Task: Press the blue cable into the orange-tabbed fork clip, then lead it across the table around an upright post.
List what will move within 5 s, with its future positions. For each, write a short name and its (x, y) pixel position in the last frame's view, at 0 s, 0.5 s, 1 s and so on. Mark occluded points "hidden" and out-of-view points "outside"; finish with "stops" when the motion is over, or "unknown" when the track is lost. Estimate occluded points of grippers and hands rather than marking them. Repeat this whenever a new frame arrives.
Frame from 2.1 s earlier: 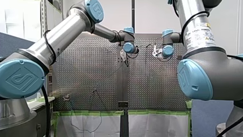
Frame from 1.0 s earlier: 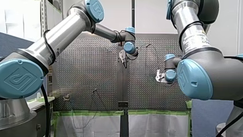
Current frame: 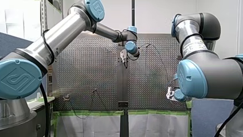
blue cable: (119, 75) (122, 71) (124, 69) stops
robot's left gripper: (137, 54) (138, 54) (137, 55) (142, 55) (142, 54) (142, 46) (141, 38) (141, 40) (143, 40) (142, 40) (145, 39)
robot's right gripper: (182, 98) (190, 109) (190, 114) (188, 111) (189, 111) (187, 112) (187, 112) (186, 112) (185, 112) stops

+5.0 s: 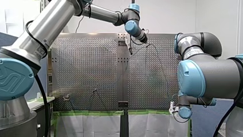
robot's left gripper: (145, 39) (144, 38) (141, 35) (141, 36) (141, 41) (141, 41) (141, 41) (145, 42) (146, 43) (140, 45) (139, 37)

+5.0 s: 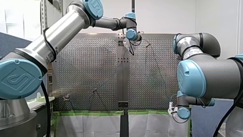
blue cable: (123, 65) (123, 65) (125, 68) (126, 71) stops
robot's left gripper: (139, 37) (140, 35) (141, 44) (141, 52) (141, 53) (140, 49) (144, 46) (146, 43) (146, 44) (146, 41) (146, 40)

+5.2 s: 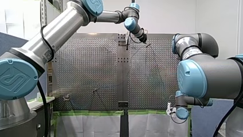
robot's left gripper: (146, 40) (144, 41) (140, 41) (140, 41) (139, 39) (136, 30) (133, 22) (129, 13) (124, 5) (125, 16) (124, 24)

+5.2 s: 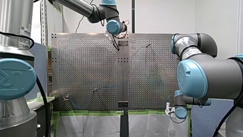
robot's left gripper: (124, 27) (123, 33) (121, 40) (118, 51) (113, 62) (108, 75) (106, 81) (105, 82) stops

